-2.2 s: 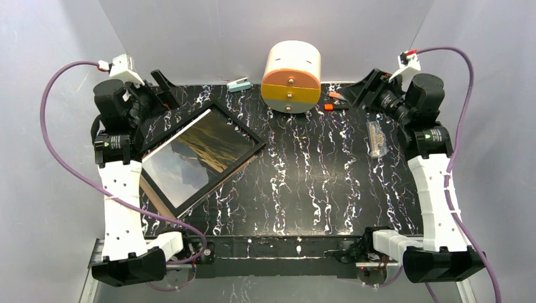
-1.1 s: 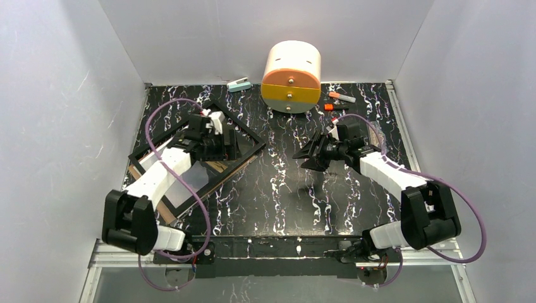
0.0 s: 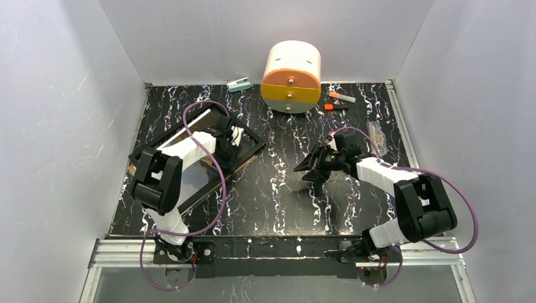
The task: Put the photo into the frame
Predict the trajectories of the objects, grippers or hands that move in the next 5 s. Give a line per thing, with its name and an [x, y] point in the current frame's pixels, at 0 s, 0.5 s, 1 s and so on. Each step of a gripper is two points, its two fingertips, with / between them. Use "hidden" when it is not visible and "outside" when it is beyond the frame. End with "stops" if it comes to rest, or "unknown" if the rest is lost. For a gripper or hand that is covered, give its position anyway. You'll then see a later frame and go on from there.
wooden picture frame with black front: [198, 153] [192, 158] [195, 147] [197, 143] [200, 142] [208, 140] [228, 140] [251, 140] [273, 143] [292, 158] [309, 162]
landscape photo: [196, 157] [195, 164] stops
clear plastic sheet: [196, 158] [195, 166] stops
robot's left gripper: [227, 171]/[234, 173] [229, 166]/[232, 167] [232, 145]/[235, 146] [232, 133]/[235, 134] [235, 132]/[238, 132] [241, 128]/[244, 127] [236, 116]/[257, 114] [235, 102]/[256, 100] [223, 125]/[247, 123] [225, 148]/[248, 144] [228, 150]/[250, 146]
robot's right gripper: [295, 169]/[302, 178] [294, 169]/[302, 177] [277, 167]/[286, 177] [231, 171]/[239, 175] [218, 160]/[223, 163] [225, 157]/[226, 159] [236, 149]/[239, 152] [252, 153]/[257, 155] [274, 146]/[280, 150] [285, 143]/[291, 146] [300, 151]/[308, 154]

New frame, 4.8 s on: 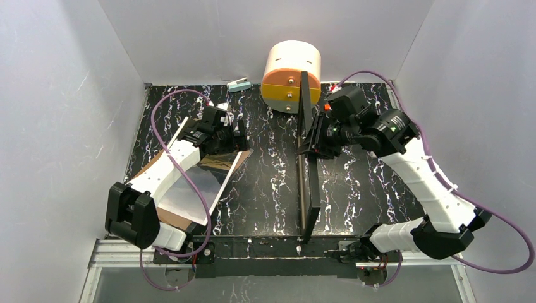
wooden picture frame with black front: [307, 166] [311, 157] [326, 165] [318, 167] [306, 169] [299, 172] stops
robot's left gripper: [228, 151]/[249, 147] [223, 149]/[246, 145] [217, 145]/[240, 140] [216, 146]/[239, 141] [216, 155]/[239, 151] [216, 155]/[239, 150] [213, 122]/[236, 116] [187, 137]/[206, 126] [191, 154]/[206, 146] [189, 157]/[201, 149] [187, 155]/[199, 148]
robot's right gripper: [297, 151]/[305, 155] [291, 145]/[298, 147] [283, 166]/[290, 168] [267, 177]/[273, 178] [256, 184]/[262, 185] [249, 180]/[262, 184] [240, 153]/[253, 156] [235, 158]/[244, 162] [238, 163]/[247, 168] [236, 159]/[244, 165] [241, 160]/[243, 162]

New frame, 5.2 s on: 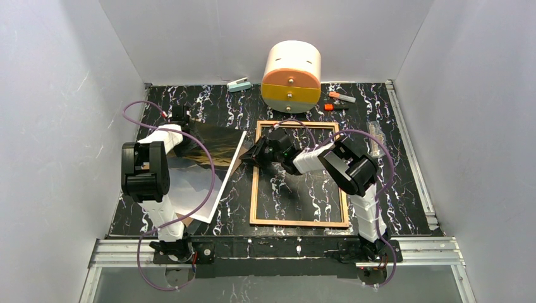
landscape photo: [196, 168] [196, 168] [195, 168] [202, 167] [209, 165] [214, 164] [218, 166] stops
clear plastic sheet: [195, 171] [196, 170] [197, 170] [207, 168] [219, 165] [237, 159] [260, 165] [271, 173] [269, 177] stops
robot's left gripper: [187, 155]/[199, 148] [188, 155]/[199, 148] [187, 154]/[199, 148] [181, 151]/[197, 141] [182, 149]/[201, 139] [182, 147]/[202, 137] [198, 161]/[215, 150] stops
robot's right gripper: [240, 157]/[242, 159] [234, 151]/[237, 154] [236, 156]/[236, 156] [239, 139]/[239, 139] [250, 133]/[250, 133] [277, 127]/[277, 127] [295, 130]/[295, 130] [303, 155]/[307, 159] [300, 165]/[308, 176] [289, 175]/[299, 186] [296, 176]/[306, 188]

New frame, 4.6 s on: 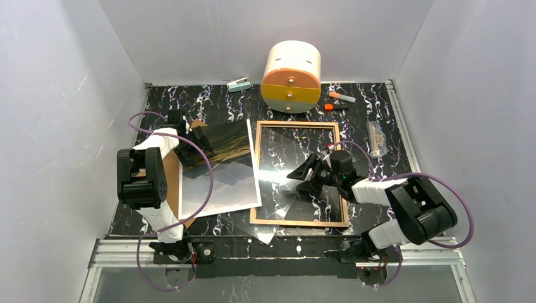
landscape photo: [219, 168] [219, 168] [219, 168] [219, 168] [217, 166] [214, 166] [205, 170] stops
clear plastic sheet: [268, 178] [268, 178] [268, 177] [268, 175] [268, 170] [268, 167] [269, 169] [283, 169] [289, 171] stops
robot's left gripper: [198, 164]/[212, 153] [198, 164]/[212, 153] [198, 164]/[212, 153] [198, 163]/[212, 153] [198, 163]/[212, 153] [187, 164]/[204, 153] [188, 154]/[205, 142] [207, 154]/[224, 143] [217, 171]/[231, 161] stops
robot's right gripper: [288, 175]/[297, 186] [296, 177]/[307, 189] [288, 180]/[297, 192] [282, 176]/[285, 183] [278, 171]/[278, 171] [283, 163]/[283, 163] [278, 161]/[278, 161] [307, 161]/[307, 161] [304, 162]/[307, 164] [301, 168]/[305, 173] [291, 175]/[295, 180]

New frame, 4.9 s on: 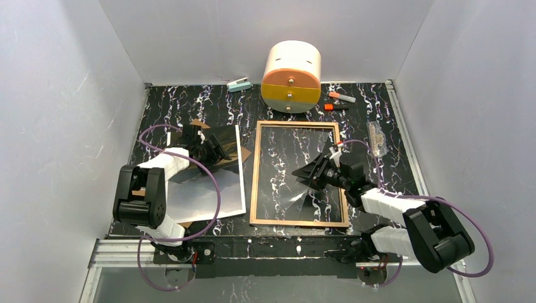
wooden picture frame with black front: [299, 172] [299, 172] [299, 172] [299, 172] [299, 173] [296, 173] [293, 174] [284, 173] stops
landscape photo: [204, 172] [204, 172] [204, 172] [204, 172] [204, 172] [203, 171] [201, 171] [192, 169] stops
robot's left gripper: [219, 169]/[231, 159] [218, 169]/[232, 159] [226, 160]/[242, 153] [240, 162]/[253, 157] [247, 164]/[259, 159] [250, 162]/[258, 160] [251, 160]/[254, 160] [241, 158]/[246, 156] [242, 161]/[249, 159] [235, 156]/[245, 153] [235, 159]/[243, 157]
robot's right gripper: [293, 172]/[297, 178] [299, 169]/[299, 169] [317, 171]/[317, 171] [320, 164]/[320, 164] [321, 162]/[321, 162] [317, 161]/[320, 162] [313, 167]/[315, 169] [305, 167]/[310, 171] [306, 171]/[306, 171] [306, 166]/[306, 166] [303, 163]/[303, 163]

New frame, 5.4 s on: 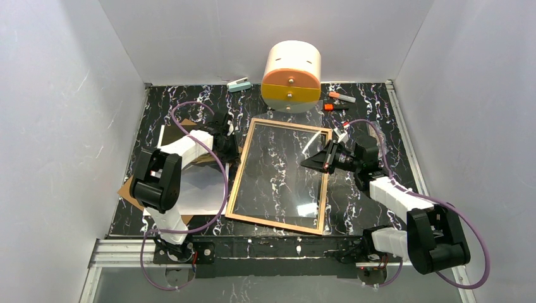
robot's right gripper: [301, 162]/[301, 162] [301, 159]/[301, 159] [299, 161]/[299, 161] [299, 160]/[299, 160] [300, 164]/[300, 164] [302, 170]/[303, 171] [302, 172]/[302, 172] [302, 176]/[302, 176] [302, 180]/[302, 180] [299, 176]/[302, 179] [299, 176]/[308, 185]

